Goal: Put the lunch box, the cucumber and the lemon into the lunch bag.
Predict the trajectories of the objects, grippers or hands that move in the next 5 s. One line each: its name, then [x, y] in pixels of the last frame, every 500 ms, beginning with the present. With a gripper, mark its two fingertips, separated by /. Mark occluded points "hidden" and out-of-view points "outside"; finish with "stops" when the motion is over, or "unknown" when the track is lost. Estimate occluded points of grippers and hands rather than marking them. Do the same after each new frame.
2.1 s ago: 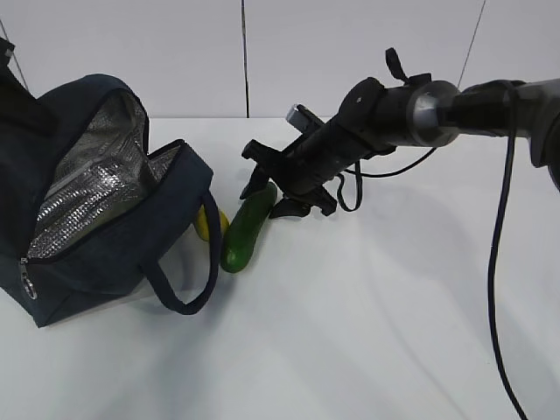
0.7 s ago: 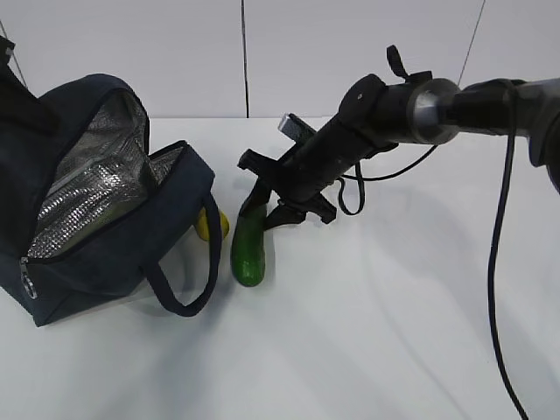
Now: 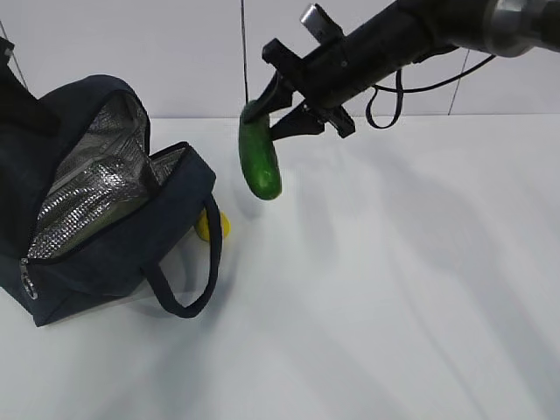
green cucumber: [259, 150] [185, 130] [119, 170] [104, 164] [97, 178] [89, 206] [69, 208] [56, 212] [49, 212] stops
navy lunch bag: [95, 201] [95, 201] [95, 201] [93, 199] [92, 197] [90, 197] [88, 197] [79, 200] [73, 202] stops
robot's left gripper: [83, 133]/[83, 133] [84, 133]/[84, 133] [85, 131]/[86, 131] [87, 131]/[87, 131] [87, 131]/[87, 131] [87, 131]/[87, 131] [86, 132]/[86, 132] [70, 146]/[70, 146] [47, 152]/[47, 152] [39, 152]/[40, 152] [34, 154]/[34, 154]
robot's right gripper: [243, 116]/[260, 131] [168, 90]/[185, 113] [109, 124]/[127, 147] [107, 110]/[122, 132] [89, 109]/[116, 135] [83, 151]/[114, 169] [121, 164]/[148, 180] [141, 147]/[163, 168] [135, 123]/[157, 144] [189, 187]/[213, 190] [204, 189]/[228, 189]

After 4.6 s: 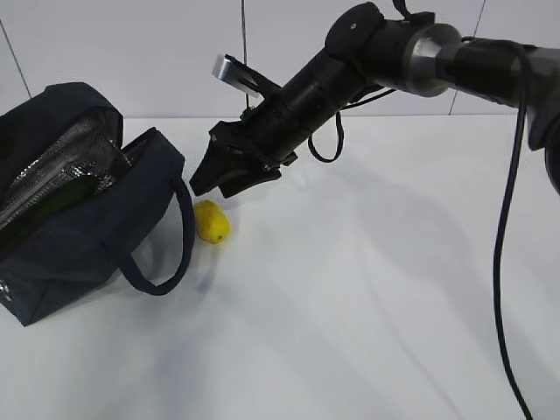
yellow lemon: [211, 221] [211, 221] [211, 221] [211, 221] [211, 221] [211, 221] [211, 221] [211, 220] [215, 214] [226, 182] [200, 134]
robot's right gripper: [195, 188]/[219, 190] [211, 188]/[235, 186] [205, 213]/[228, 204] [198, 220]/[221, 208] [201, 216]/[224, 204] [197, 213]/[221, 202] [196, 222]/[219, 210] [200, 225]/[218, 216] [202, 222]/[219, 212] [234, 192]/[248, 182] [188, 125]/[206, 122]

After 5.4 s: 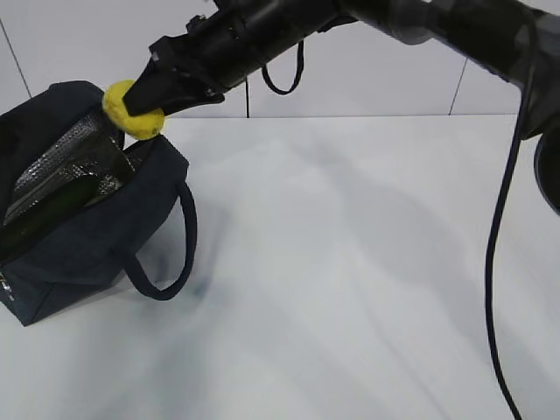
green cucumber: [47, 213] [49, 213] [50, 214] [50, 216] [51, 217] [51, 217] [51, 217] [51, 217] [47, 217] [35, 219] hidden
yellow lemon: [133, 109] [105, 150] [104, 166] [97, 178] [91, 193] [89, 198] [89, 198] [89, 198] [86, 199] [74, 201] [95, 193]
robot's left gripper: [43, 149]/[43, 149] [49, 146]/[49, 146] [61, 142]/[61, 142] [66, 142]/[66, 142] stops
robot's right gripper: [124, 107]/[145, 108] [100, 152]/[122, 150] [96, 154]/[118, 150] [83, 160]/[112, 153] [92, 179]/[118, 168] [143, 107]/[173, 105] [201, 165]/[232, 176] [169, 165]/[195, 185] [161, 168]/[183, 188] [147, 204]/[157, 213] [149, 206]/[149, 206]

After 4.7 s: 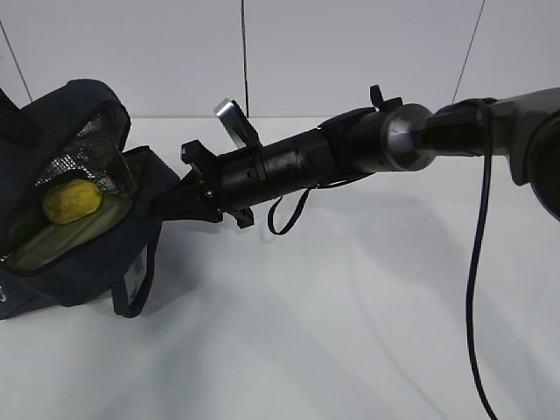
yellow lemon: [72, 201] [109, 188] [171, 177] [248, 170] [283, 172] [288, 178] [280, 182] [276, 189] [271, 195] stops
navy lunch bag: [66, 202] [93, 206] [158, 198] [245, 184] [284, 184] [292, 190] [282, 193] [280, 199] [278, 204] stops
robot's left gripper: [66, 142]/[66, 142] [65, 148]/[66, 147] [154, 158]/[154, 158] [274, 159]/[274, 159] [289, 141]/[290, 141] [299, 160]/[299, 160] [290, 160]/[290, 160] [287, 176]/[291, 175] [259, 185]/[288, 179] [226, 149]/[251, 140] [200, 146]/[221, 130]
robot's right gripper: [150, 208]/[151, 209] [159, 178]/[159, 178] [242, 138]/[242, 138] [317, 121]/[317, 121] [340, 115]/[340, 115] [344, 113]/[344, 113] [325, 124]/[325, 124] [318, 122]/[322, 121] [309, 116]/[325, 115] [328, 86]/[347, 89] [349, 89]/[370, 92]

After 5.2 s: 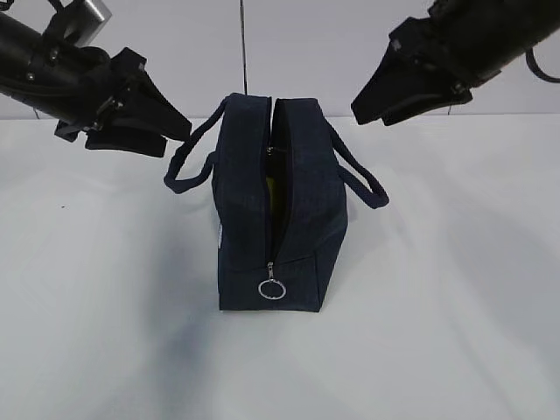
robot's left gripper: [198, 155]/[218, 140] [210, 187]/[230, 170] [222, 201]/[242, 187] [197, 179]/[215, 167] [221, 200]/[239, 189] [242, 202]/[263, 194] [253, 199]/[253, 198] stops
robot's right gripper: [355, 114]/[377, 116] [325, 197]/[342, 200] [327, 256]/[343, 256] [327, 259]/[343, 258] [327, 257]/[342, 256] [327, 257]/[342, 256] [327, 257]/[342, 255] [324, 296]/[331, 277] [325, 319]/[327, 289] [311, 319]/[313, 288] [293, 316]/[297, 286]

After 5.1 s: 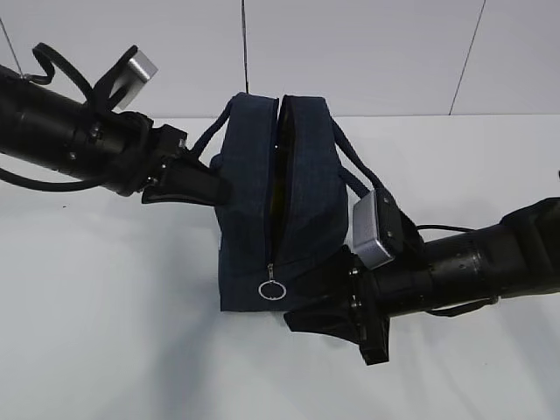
robot's right gripper: [286, 321]/[290, 292] [285, 312]/[291, 285] [279, 305]/[284, 278] [255, 329]/[260, 300] [250, 308]/[256, 282] [250, 305]/[255, 284] [256, 301]/[259, 289] [254, 296]/[258, 285] [254, 293]/[257, 282] [255, 288]/[256, 286] [257, 288]/[257, 288]

